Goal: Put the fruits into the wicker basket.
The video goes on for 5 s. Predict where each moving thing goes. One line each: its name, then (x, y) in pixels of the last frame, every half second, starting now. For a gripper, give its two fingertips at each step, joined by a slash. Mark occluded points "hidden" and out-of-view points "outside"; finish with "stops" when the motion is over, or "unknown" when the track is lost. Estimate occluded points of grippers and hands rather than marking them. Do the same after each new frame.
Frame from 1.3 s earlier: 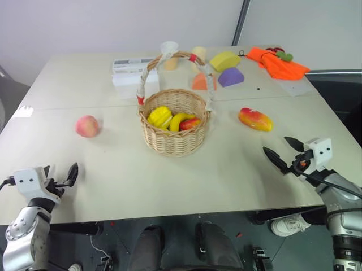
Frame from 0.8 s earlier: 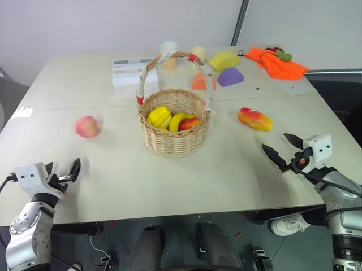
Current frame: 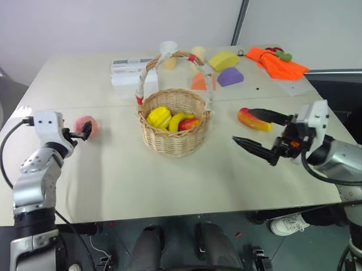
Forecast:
pink peach: (87, 126) (87, 126) (93, 122) (135, 110) (174, 116) (182, 126) (183, 127) (183, 127) (185, 128) (186, 129) hidden
red and yellow mango: (255, 120) (255, 120) (255, 120) (255, 120) (255, 120) (255, 120) (240, 119) (214, 117) (195, 112) (182, 106) (216, 99)
wicker basket: (175, 113) (175, 113) (175, 113) (175, 113) (175, 113) (175, 113) (175, 113) (175, 113) (175, 113) (175, 113) (210, 105)
left gripper: (63, 120)/(90, 121) (71, 119)/(93, 119) (83, 111)/(100, 115) (130, 96)/(143, 106) (168, 91)/(182, 111) (168, 111)/(180, 137) (155, 122)/(167, 147) (137, 120)/(151, 142) (130, 118)/(146, 139) (133, 116)/(149, 136) (139, 114)/(155, 135)
right gripper: (232, 137)/(247, 111) (215, 145)/(227, 115) (210, 145)/(223, 115) (218, 135)/(232, 107) (233, 128)/(251, 108) (243, 124)/(261, 111) (231, 125)/(246, 111) (208, 129)/(221, 111) (195, 125)/(210, 103) (199, 116)/(220, 94) (235, 101)/(250, 84)

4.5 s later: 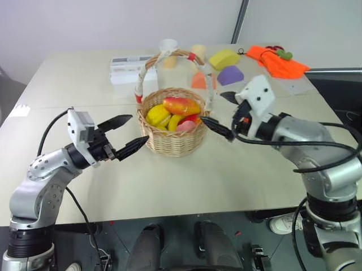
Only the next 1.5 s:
red and yellow mango: (182, 106) (216, 99) (251, 93) (279, 88)
wicker basket: (175, 113) (210, 105) (245, 97) (274, 90)
left gripper: (133, 116)/(149, 136) (139, 114)/(155, 135) (145, 113)/(161, 134) (149, 113)/(165, 134)
right gripper: (199, 116)/(220, 94) (235, 101)/(250, 84) (271, 85)/(280, 74) (302, 73)/(307, 68)

